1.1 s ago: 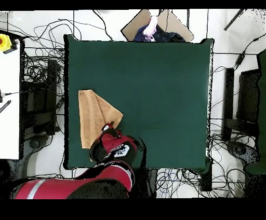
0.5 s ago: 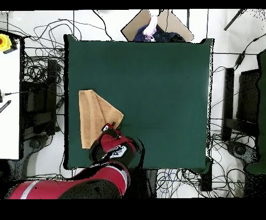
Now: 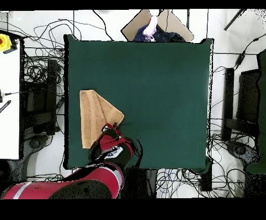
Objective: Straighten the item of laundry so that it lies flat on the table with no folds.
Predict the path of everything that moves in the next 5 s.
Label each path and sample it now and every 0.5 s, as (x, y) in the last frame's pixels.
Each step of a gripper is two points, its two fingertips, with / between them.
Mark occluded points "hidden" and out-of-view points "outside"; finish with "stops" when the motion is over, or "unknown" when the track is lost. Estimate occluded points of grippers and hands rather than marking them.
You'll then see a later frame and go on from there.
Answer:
orange towel: (98, 121) (98, 121) (113, 122) (128, 124) (128, 124) (129, 124) (129, 123) (130, 122) (130, 122) stops
gripper: (117, 125)/(117, 125) (118, 125)/(118, 125) (133, 127)/(133, 127) (147, 131)/(147, 131) (146, 131)/(146, 131) (142, 130)/(142, 130) (144, 128)/(144, 128) (143, 122)/(143, 122) (144, 123)/(144, 123) (145, 121)/(145, 121) (145, 115)/(145, 115)

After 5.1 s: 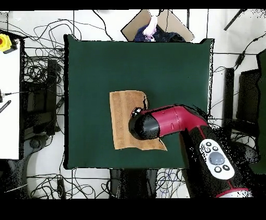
orange towel: (132, 121) (133, 121) (135, 120) (136, 120) (139, 119) (142, 116) (144, 113) stops
gripper: (145, 115)/(145, 115) (146, 112)/(146, 112) (150, 110)/(150, 110) (154, 107)/(154, 107) (159, 104)/(159, 104) (166, 99)/(166, 99) (163, 98)/(169, 99) (164, 99)/(172, 100) (166, 98)/(174, 99) (165, 100)/(174, 102) (165, 100)/(174, 102)

